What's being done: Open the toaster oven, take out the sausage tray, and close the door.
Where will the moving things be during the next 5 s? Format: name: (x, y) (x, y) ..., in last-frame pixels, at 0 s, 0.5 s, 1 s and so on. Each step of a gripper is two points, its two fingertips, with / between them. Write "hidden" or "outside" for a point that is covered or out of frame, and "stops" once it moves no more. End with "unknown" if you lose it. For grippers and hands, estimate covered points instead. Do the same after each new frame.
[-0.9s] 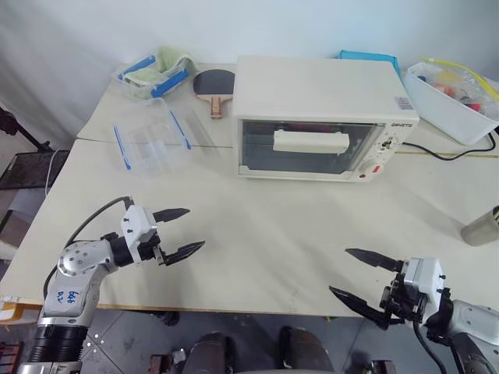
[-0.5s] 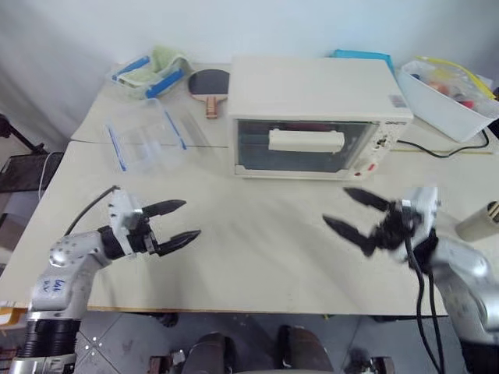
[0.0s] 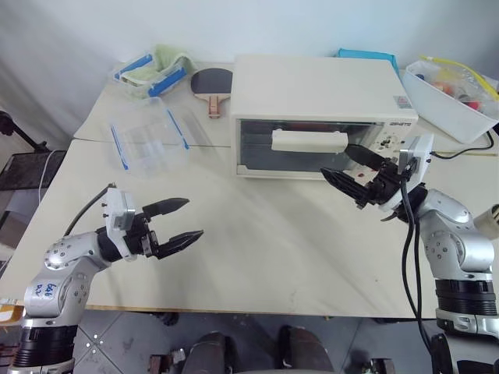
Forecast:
glass toaster oven door: (304, 148) (304, 171) (305, 184) (303, 196) (299, 205) (297, 205) (292, 205) (288, 205) (285, 204) (287, 204) (289, 203)
metal baking tray: (299, 113) (301, 114) (301, 114) (303, 114) (303, 114) (301, 114) (295, 113) (291, 113) (287, 114) (289, 141) (292, 166)
red sausage: hidden hidden hidden hidden hidden hidden hidden hidden (297, 121) (302, 147) (309, 171)
red sausage: (310, 125) (311, 125) (312, 125) (314, 126) (314, 126) (312, 125) (305, 125) (301, 125) (297, 128) (302, 157) (309, 182)
left gripper: (189, 200)/(204, 231) (204, 174)/(213, 190) (236, 164)/(240, 169) (258, 181)/(259, 184) (256, 202)/(259, 207) (233, 185)/(250, 209) (224, 177)/(245, 205) (237, 156)/(257, 183) (251, 136)/(270, 163) (235, 138)/(254, 162) (214, 150)/(232, 168)
right gripper: (343, 146)/(320, 169) (339, 182)/(315, 214) (336, 201)/(314, 237) (370, 224)/(345, 255) (370, 193)/(341, 225) (321, 148)/(295, 171) (302, 135)/(285, 149) (293, 133)/(285, 141) (285, 133)/(284, 138) (289, 163)/(289, 169) (295, 190)/(296, 197)

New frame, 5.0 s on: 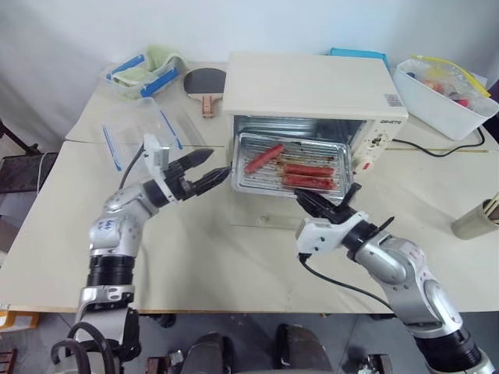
glass toaster oven door: (289, 203) (294, 204) (295, 204) (295, 204) (295, 205) (295, 204) (295, 205) (297, 202) (307, 158) (313, 148) (318, 148)
metal baking tray: (292, 166) (284, 186) (274, 194) (271, 196) (246, 195) (216, 205) (186, 222) (160, 212) (168, 218) (211, 226) (261, 233)
red sausage: (264, 158) (270, 192) (263, 204) (256, 209) (226, 212) (202, 224) (183, 241) (152, 234) (146, 238) (188, 240) (241, 239)
red sausage: (309, 171) (304, 188) (295, 193) (291, 194) (264, 195) (235, 205) (209, 217) (181, 201) (187, 207) (228, 221) (274, 236)
red sausage: (309, 182) (304, 199) (295, 205) (290, 207) (263, 207) (236, 215) (212, 227) (188, 210) (193, 216) (229, 231) (273, 246)
left gripper: (214, 150)/(232, 168) (227, 178)/(228, 184) (231, 190)/(228, 195) (227, 199)/(224, 204) (207, 204)/(205, 209) (181, 217)/(179, 223) (154, 240)/(154, 246) (133, 237)/(135, 243) (139, 238)/(140, 244) (180, 233)/(178, 239) (227, 226)/(223, 230)
right gripper: (295, 190)/(296, 197) (290, 208)/(294, 215) (283, 216)/(287, 223) (278, 217)/(283, 229) (298, 222)/(296, 244) (343, 230)/(340, 242) (363, 228)/(363, 230) (354, 217)/(354, 220) (362, 179)/(362, 183) (379, 199)/(373, 214) (397, 236)/(384, 265)

